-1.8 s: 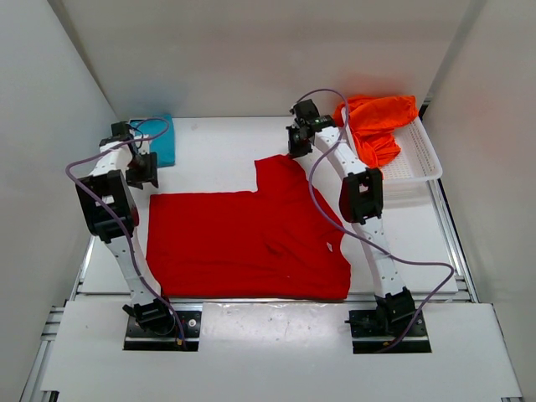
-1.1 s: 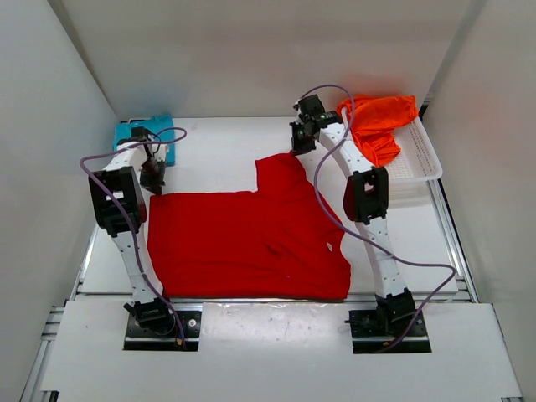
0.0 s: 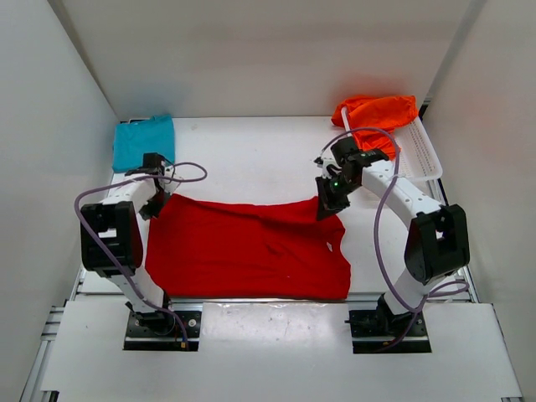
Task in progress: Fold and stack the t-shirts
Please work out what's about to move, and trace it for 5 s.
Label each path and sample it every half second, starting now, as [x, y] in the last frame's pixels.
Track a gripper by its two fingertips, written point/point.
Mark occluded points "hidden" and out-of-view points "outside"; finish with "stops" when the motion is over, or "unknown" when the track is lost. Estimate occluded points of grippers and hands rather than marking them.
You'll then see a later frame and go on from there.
robot's left gripper: [145, 219]/[146, 219] [152, 202]/[166, 204] [150, 198]/[164, 197] [156, 196]/[161, 196] [159, 207]/[159, 207] [149, 205]/[149, 205] [152, 230]/[152, 230] [147, 220]/[147, 220] [137, 229]/[149, 240] [138, 203]/[151, 214] [242, 212]/[248, 227]
robot's right gripper: [317, 218]/[317, 218] [310, 215]/[310, 215] [308, 216]/[308, 216] [308, 216]/[308, 216] [314, 218]/[314, 218] [324, 229]/[324, 229] [326, 250]/[326, 250] [326, 251]/[326, 251] [325, 259]/[333, 258] [318, 248]/[329, 247] [324, 256]/[334, 256]

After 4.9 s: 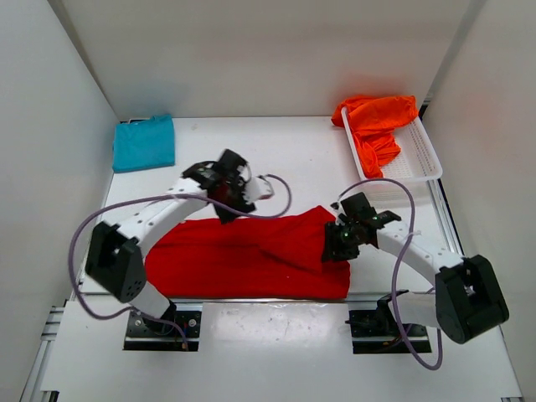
robot's left gripper: [226, 205]/[232, 221] [269, 229]/[275, 244] [276, 244]/[276, 245] [276, 247]/[276, 247] [275, 249]/[275, 249] [275, 249]/[275, 249] [275, 248]/[275, 248] [276, 246]/[276, 246] [276, 249]/[276, 249] [270, 244]/[270, 244] [261, 256]/[261, 256]
robot's right gripper: [322, 259]/[333, 259] [323, 258]/[333, 260] [320, 260]/[327, 262] [315, 266]/[322, 268] [319, 259]/[327, 262] [315, 266]/[322, 269] [319, 263]/[319, 263] [318, 269]/[321, 270] [321, 270]/[321, 270] [312, 271]/[312, 271] [312, 285]/[312, 285]

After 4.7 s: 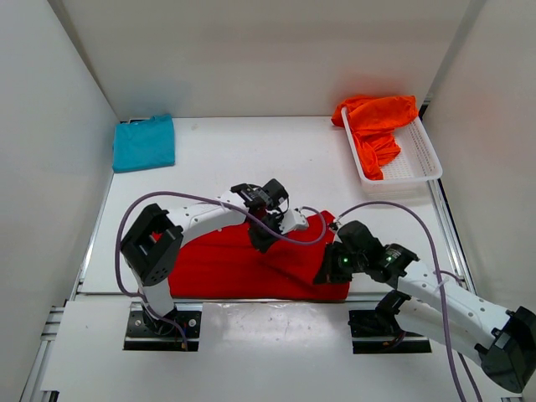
robot's left gripper: [265, 252]/[265, 252] [264, 253]/[265, 254] [274, 255]/[276, 263] [278, 262]/[278, 263] [276, 245]/[276, 245] [269, 234]/[269, 234] [265, 234]/[266, 235] [256, 226]/[265, 238] [254, 236]/[263, 248] [253, 236]/[262, 248] [247, 231]/[261, 252]
robot's right gripper: [313, 280]/[313, 280] [315, 285]/[315, 285] [316, 286]/[316, 286] [316, 287]/[316, 287] [318, 276]/[318, 276] [322, 251]/[322, 251] [320, 241]/[328, 242] [313, 252]/[322, 253] [311, 256]/[319, 258] [311, 262]/[311, 262] [319, 273]/[324, 275]

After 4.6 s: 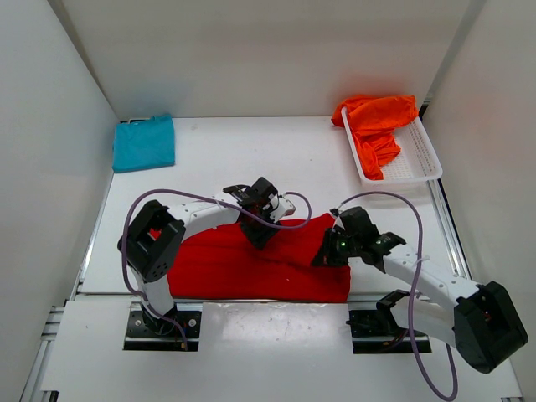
red t-shirt: [248, 260] [248, 260] [248, 260] [247, 258] [245, 243] [242, 229] [240, 216] stops
robot's left gripper: [253, 236]/[262, 248] [245, 231]/[259, 252] [175, 195]/[199, 205] [148, 211]/[168, 218] [143, 219]/[150, 221] [136, 221]/[149, 224] [148, 224]/[164, 228] [149, 231]/[168, 232] [153, 229]/[173, 229] [156, 228]/[176, 229] [159, 227]/[179, 229]
robot's right gripper: [311, 262]/[311, 262] [321, 273]/[327, 275] [342, 279]/[353, 285] [345, 282]/[348, 284] [337, 245]/[337, 245] [315, 150]/[323, 151] [325, 152]/[342, 152] [267, 264]/[281, 259] [236, 271]/[252, 274] [218, 273]/[232, 282] [233, 284]/[233, 284]

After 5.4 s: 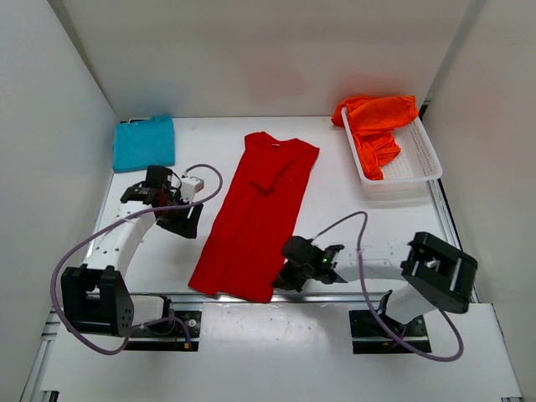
red t-shirt: [257, 219] [263, 219] [263, 219] [263, 219] [263, 219] [263, 219] [263, 219] [264, 219] [264, 218] [267, 208] [269, 199]
robot's left gripper: [178, 229]/[196, 236] [193, 233]/[202, 252] [195, 260]/[185, 280] [207, 252]/[196, 268] [207, 267]/[195, 281] [214, 269]/[205, 279] [212, 276]/[212, 276] [215, 274]/[214, 274] [215, 270]/[215, 271] [222, 248]/[222, 248] [234, 201]/[234, 202]
robot's right gripper: [274, 284]/[274, 284] [292, 275]/[300, 280] [284, 284]/[294, 288] [282, 282]/[293, 285] [283, 280]/[292, 283] [277, 280]/[287, 283] [284, 286]/[294, 289] [285, 297]/[294, 300] [283, 293]/[283, 293] [289, 266]/[289, 266] [302, 222]/[302, 222]

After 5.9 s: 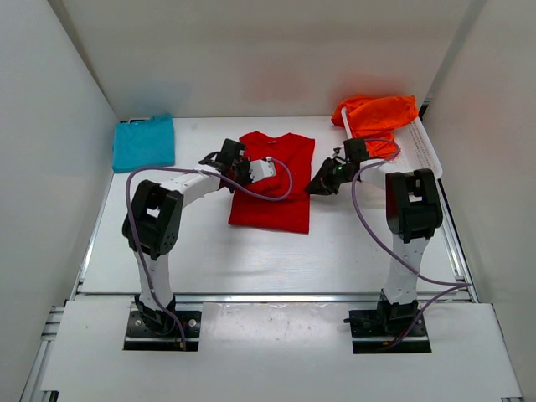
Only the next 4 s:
robot's left gripper: [240, 182]/[240, 182] [232, 160]/[240, 171] [217, 168]/[229, 178] [210, 172]/[223, 181] [208, 173]/[221, 182] [221, 174]/[232, 184] [255, 199]/[257, 213] [259, 180]/[263, 192] [252, 153]/[259, 166]
robot's right gripper: [305, 189]/[308, 192] [310, 175]/[310, 175] [277, 199]/[277, 199] [277, 209]/[277, 209] [282, 183]/[282, 183] [290, 163]/[290, 163] [301, 163]/[301, 163] [305, 204]/[305, 204] [300, 204]/[300, 204]

